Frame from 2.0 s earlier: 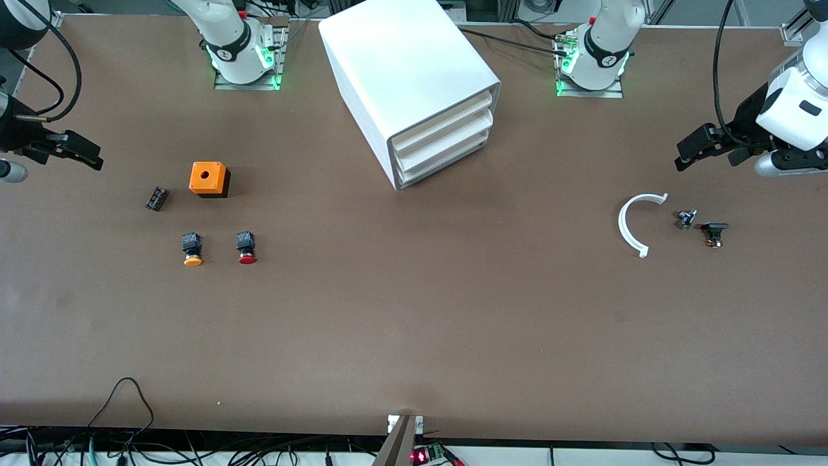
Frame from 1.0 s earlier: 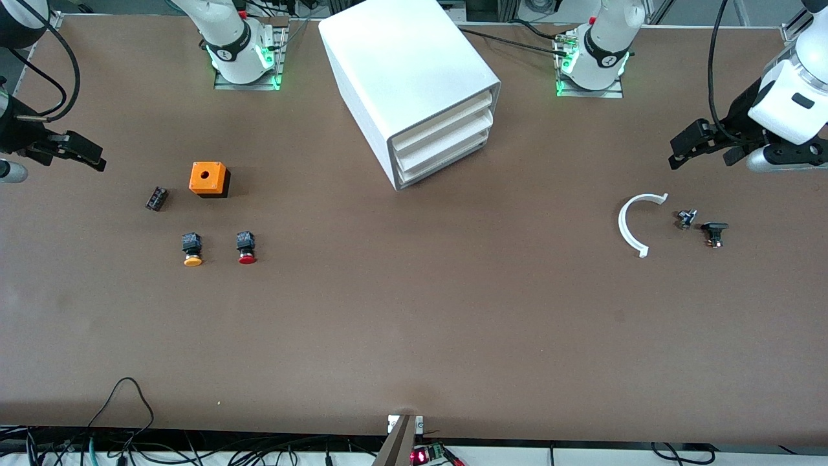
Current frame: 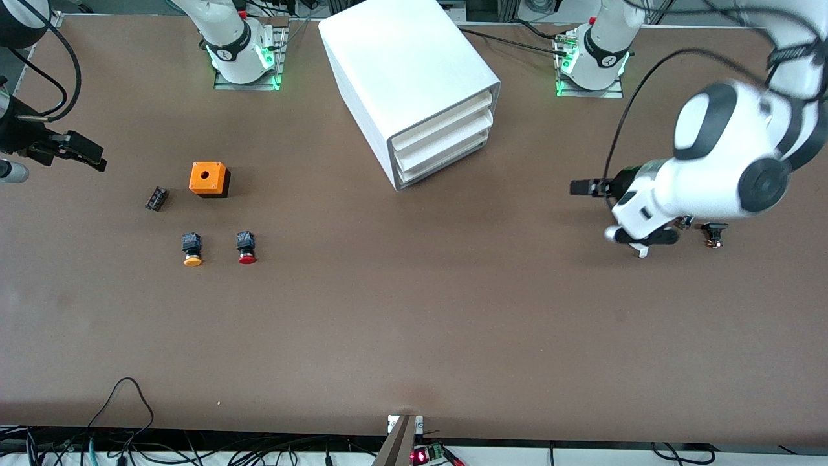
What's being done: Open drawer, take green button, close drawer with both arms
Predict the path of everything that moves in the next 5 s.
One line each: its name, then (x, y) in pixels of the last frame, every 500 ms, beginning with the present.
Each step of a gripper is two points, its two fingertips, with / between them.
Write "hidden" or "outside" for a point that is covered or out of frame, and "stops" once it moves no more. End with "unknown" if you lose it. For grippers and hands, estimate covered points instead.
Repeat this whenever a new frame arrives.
white bottom drawer: (422, 133) (422, 133) (422, 133) (426, 139) (445, 160) (459, 178) stops
robot's left gripper: (572, 188)/(610, 189) (502, 188)/(527, 193) (467, 154)/(485, 167) (455, 143)/(465, 151) (467, 161)/(472, 165) (493, 199)/(500, 203) (531, 226)/(556, 241) (633, 192)/(670, 216) (699, 155)/(750, 174) (695, 162)/(747, 178) (687, 162)/(740, 176)
robot's right gripper: (53, 161)/(102, 167) (53, 161)/(102, 167) (52, 162)/(101, 167) (56, 163)/(104, 168) (59, 168)/(107, 173) (89, 180)/(135, 180) (183, 196)/(229, 185) (301, 216)/(341, 194) (401, 216)/(425, 184) (435, 212)/(446, 177) (446, 223)/(451, 190)

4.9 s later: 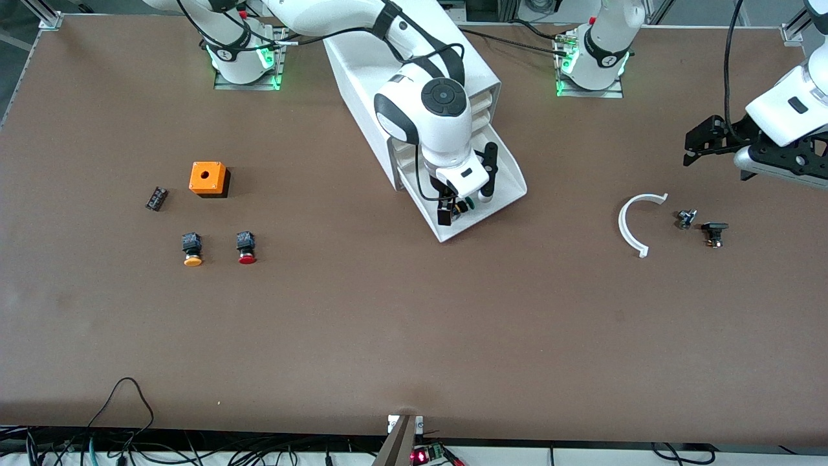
green push button: (457, 210) (457, 210) (457, 210) (457, 210) (457, 210) (457, 209) (457, 209) (459, 207) (464, 205) (438, 228) hidden
robot's left gripper: (687, 162)/(739, 175) (693, 166)/(747, 178) (688, 167)/(743, 177) (688, 167)/(743, 177) (688, 167)/(742, 177) (688, 167)/(742, 177) (688, 167)/(742, 177) (687, 176)/(740, 185) (673, 188)/(724, 198) (636, 205)/(685, 216) (547, 237)/(585, 236)
robot's right gripper: (446, 222)/(451, 189) (449, 223)/(450, 190) (450, 223)/(447, 191) (449, 224)/(446, 193) (450, 225)/(447, 196) (451, 222)/(448, 199) (452, 218)/(450, 203) (452, 216)/(451, 205) (463, 210)/(462, 199) (426, 239)/(432, 227) (348, 258)/(360, 248)

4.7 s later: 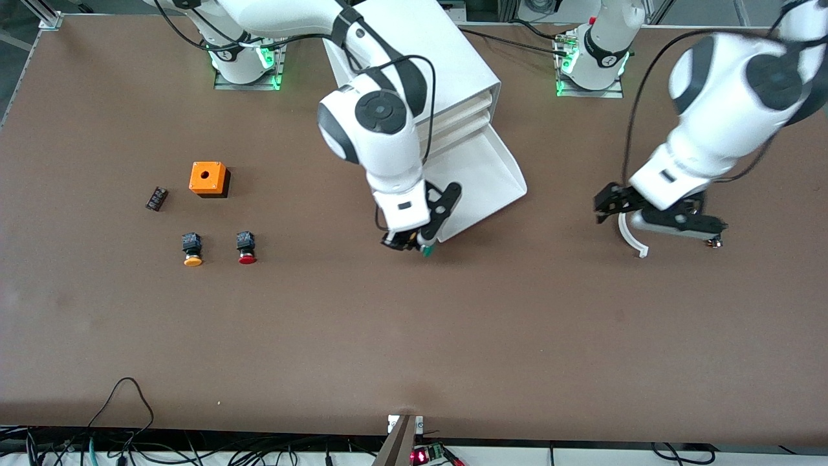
white bottom drawer: (461, 181) (461, 181) (461, 181) (461, 181) (438, 149) (430, 140) (424, 135) stops
green push button: (422, 242) hidden hidden hidden (250, 268) (266, 259) (284, 249) stops
robot's left gripper: (602, 220)/(647, 227) (529, 242)/(564, 236) (500, 244)/(530, 233) (485, 225)/(514, 213) (461, 191)/(492, 183) (455, 169)/(487, 163) (459, 169)/(491, 163) (506, 208)/(538, 194) (578, 215)/(616, 200) (679, 190)/(728, 183) (696, 178)/(746, 171)
robot's right gripper: (406, 247)/(414, 236) (319, 259)/(332, 251) (297, 247)/(311, 245) (283, 252)/(297, 250) (244, 260)/(258, 260) (267, 249)/(280, 248) (275, 242)/(287, 242) (265, 246)/(295, 246) (247, 243)/(285, 248) (189, 233)/(232, 244) (99, 214)/(147, 229)

